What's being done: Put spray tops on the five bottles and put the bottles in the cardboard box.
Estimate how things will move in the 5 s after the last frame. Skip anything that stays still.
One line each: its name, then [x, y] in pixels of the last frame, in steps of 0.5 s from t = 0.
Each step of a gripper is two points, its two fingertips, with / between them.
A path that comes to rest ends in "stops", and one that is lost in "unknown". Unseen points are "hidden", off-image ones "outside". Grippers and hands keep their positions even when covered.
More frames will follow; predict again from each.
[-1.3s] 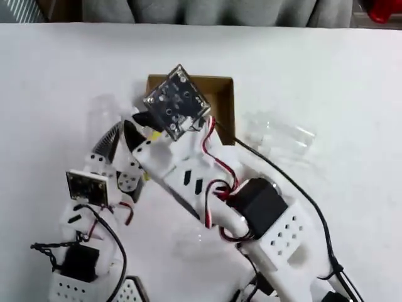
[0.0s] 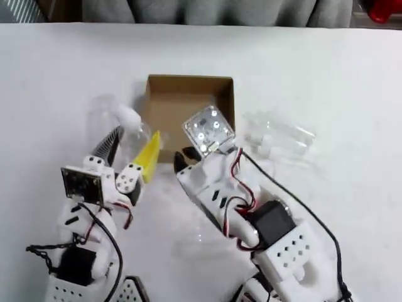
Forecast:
clear plastic bottle: [137, 143] [140, 141] [142, 140] [145, 138] [150, 136] [149, 114] [160, 90] [174, 82] [169, 77] [166, 78] [163, 78]
white spray top: [129, 118] [130, 116] [131, 115] [133, 114] [130, 120] [132, 100] [149, 79] [168, 71] [163, 65] [160, 64] [156, 62]
left gripper: [122, 126]/[158, 131] [124, 125]/[161, 129] [126, 124]/[164, 128] [128, 123]/[167, 126] [127, 125]/[166, 125] [130, 106]/[165, 105] [146, 85]/[177, 85] [161, 77]/[189, 79] [156, 72]/[182, 74] [155, 75]/[180, 76] [152, 73]/[177, 74]
right gripper: [177, 152]/[183, 149] [165, 159]/[172, 155] [153, 166]/[161, 161] [142, 173]/[150, 167] [156, 165]/[161, 161] [172, 157]/[177, 154] [218, 134]/[224, 130] [235, 123]/[240, 123] [220, 132]/[225, 130] [212, 135]/[216, 133] [210, 134]/[215, 133]

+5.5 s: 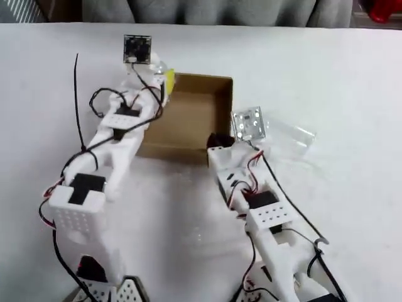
clear plastic bottle: [160, 77] [160, 77] [160, 77] [160, 78] [161, 80] [162, 84] [162, 85] stops
left gripper: [148, 70]/[173, 69] [148, 70]/[173, 69] [148, 70]/[173, 69] [148, 70]/[174, 69] [148, 73]/[178, 72] [147, 78]/[181, 79] [144, 81]/[179, 83] [142, 84]/[177, 87] [125, 102]/[161, 107] [92, 104]/[127, 109] [97, 88]/[128, 91]

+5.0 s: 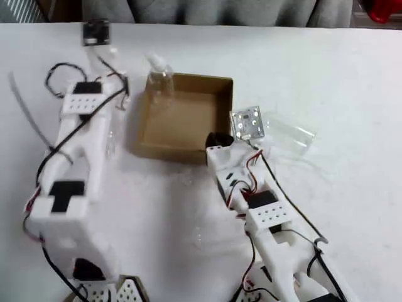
clear plastic bottle: [102, 127] [103, 127] [93, 135] [86, 146] [78, 160] [69, 181] [61, 200] [61, 203] [61, 208] [60, 210] hidden
left gripper: [97, 88]/[128, 91] [93, 94]/[118, 94] [70, 107]/[94, 106] [54, 123]/[76, 123] [40, 130]/[61, 133] [35, 131]/[55, 140] [34, 150]/[52, 163] [31, 180]/[46, 197] [45, 195]/[55, 219] [55, 197]/[66, 225] [61, 191]/[73, 217]

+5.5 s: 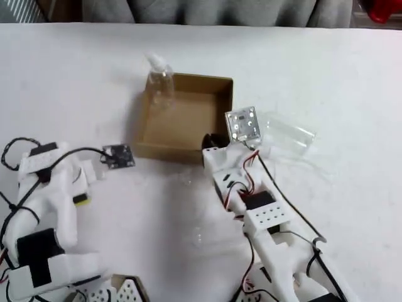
clear plastic bottle: hidden hidden hidden hidden hidden [58, 130] [58, 129] [55, 133] [57, 128] [62, 115] [83, 124]
left gripper: [70, 178]/[80, 204] [72, 163]/[84, 187] [72, 149]/[85, 171] [65, 137]/[80, 157] [53, 126]/[72, 145] [47, 118]/[70, 135] [47, 121]/[72, 136] [46, 127]/[71, 143] [48, 121]/[72, 136] [50, 106]/[77, 117] [70, 114]/[101, 122]
right gripper: [206, 135]/[211, 133] [206, 135]/[211, 133] [206, 135]/[211, 133] [206, 135]/[211, 133] [206, 135]/[211, 133] [206, 135]/[211, 133] [206, 138]/[212, 137] [208, 143]/[214, 142] [216, 140]/[221, 139] [230, 134]/[236, 133] [261, 152]/[269, 151]

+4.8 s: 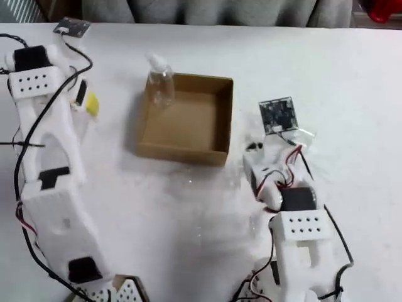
clear plastic bottle: [77, 116] [92, 135] [104, 147] [104, 147] [104, 147] [99, 142] [90, 133] [90, 131] [109, 137] [139, 139] [147, 142]
white spray top: [256, 167] [256, 167] [256, 167] [256, 167] [257, 167] [264, 157] [274, 139] [293, 110] [328, 73] [324, 79] [190, 64]
clear plastic bottle: [205, 179] [205, 179] [205, 179] [205, 179] [207, 185] [209, 195] [210, 202] [211, 207] stops
left gripper: [65, 108]/[95, 116] [77, 125]/[109, 130] [88, 142]/[121, 145] [88, 142]/[121, 145] [88, 142]/[121, 144] [82, 134]/[116, 136] [71, 120]/[108, 122] [72, 114]/[112, 118] [94, 119]/[136, 128] [125, 122]/[167, 135] [132, 129]/[171, 140]
right gripper: [252, 144]/[260, 143] [274, 165]/[283, 164] [276, 160]/[294, 161] [253, 157]/[274, 162] [246, 159]/[265, 169] [251, 151]/[270, 159] [259, 135]/[280, 137] [277, 103]/[302, 102] [311, 61]/[341, 57] [304, 67]/[339, 52] [166, 59]/[189, 40]

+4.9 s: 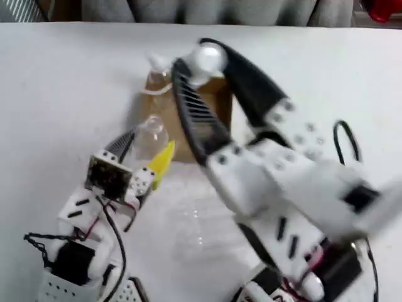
clear plastic bottle: [150, 142] [139, 140] [139, 141] [139, 142] [140, 143] [141, 143] [141, 143] [141, 143] [136, 141] [133, 140] [133, 140]
white spray top: [202, 65] [151, 65] [152, 73] [152, 77] [153, 78] [160, 81] [167, 93] [135, 116] [139, 94] [142, 75] [144, 75]
left gripper: [135, 130]/[174, 140] [124, 128]/[161, 138] [124, 128]/[162, 138] [124, 129]/[162, 139] [125, 130]/[163, 139] [126, 130]/[164, 140] [126, 130]/[164, 139] [125, 130]/[163, 138] [122, 127]/[159, 137] stops
right gripper: [178, 59]/[202, 40] [131, 61]/[151, 42] [131, 69]/[153, 52] [132, 73]/[153, 55] [133, 74]/[155, 57] [139, 77]/[160, 59] [146, 89]/[165, 70] [115, 115]/[130, 95] [119, 91]/[138, 73] [123, 70]/[144, 55] [126, 70]/[148, 55]

